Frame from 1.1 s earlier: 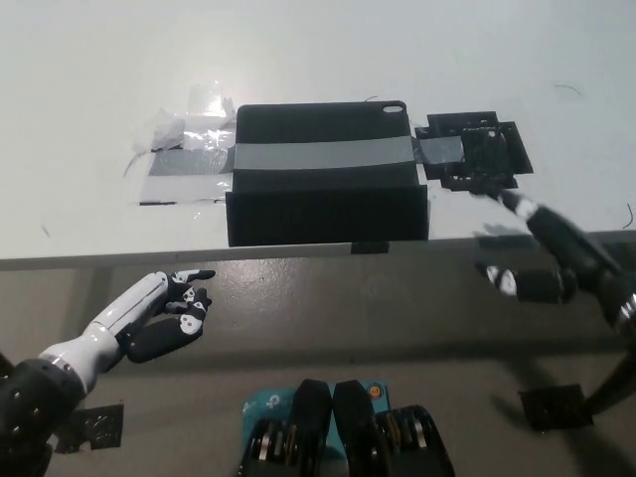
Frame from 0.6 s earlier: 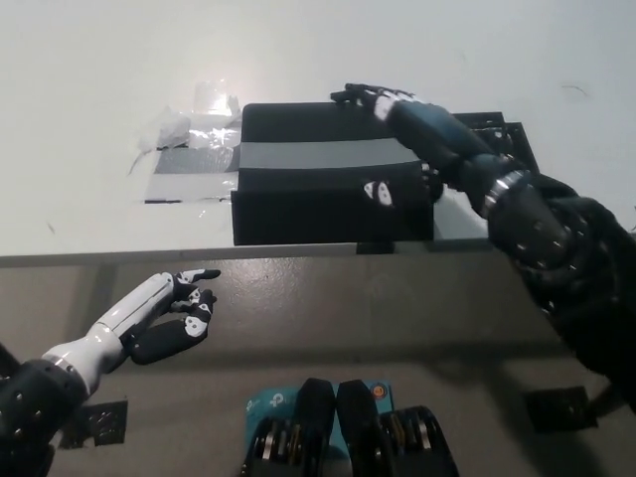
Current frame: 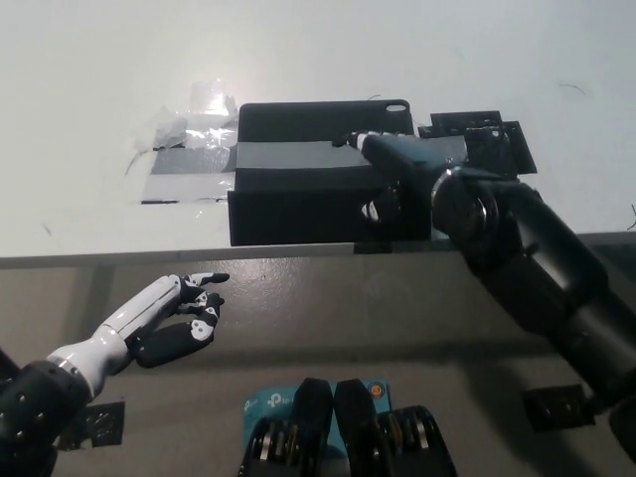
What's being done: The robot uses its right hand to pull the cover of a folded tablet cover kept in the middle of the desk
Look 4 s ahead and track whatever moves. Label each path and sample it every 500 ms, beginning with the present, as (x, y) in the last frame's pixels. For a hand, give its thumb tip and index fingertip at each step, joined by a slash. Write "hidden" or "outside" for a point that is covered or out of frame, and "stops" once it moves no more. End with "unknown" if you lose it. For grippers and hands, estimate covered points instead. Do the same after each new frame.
black tablet cover: (327, 174) (327, 174) (328, 174) (331, 175) (332, 178) (329, 195) (329, 206) stops
left robot hand: (216, 293)/(229, 276) (214, 286)/(228, 269) (212, 277)/(227, 261) (212, 272)/(227, 255) (210, 260)/(225, 245) (209, 248)/(223, 231) (210, 240)/(224, 224) (210, 257)/(225, 243) (211, 274)/(225, 261)
right robot hand: (360, 206)/(332, 144) (339, 220)/(313, 166) (320, 238)/(298, 190) (335, 250)/(315, 201) (342, 262)/(327, 205) (344, 303)/(331, 233) (363, 324)/(356, 248) (431, 305)/(442, 242) (520, 258)/(527, 190)

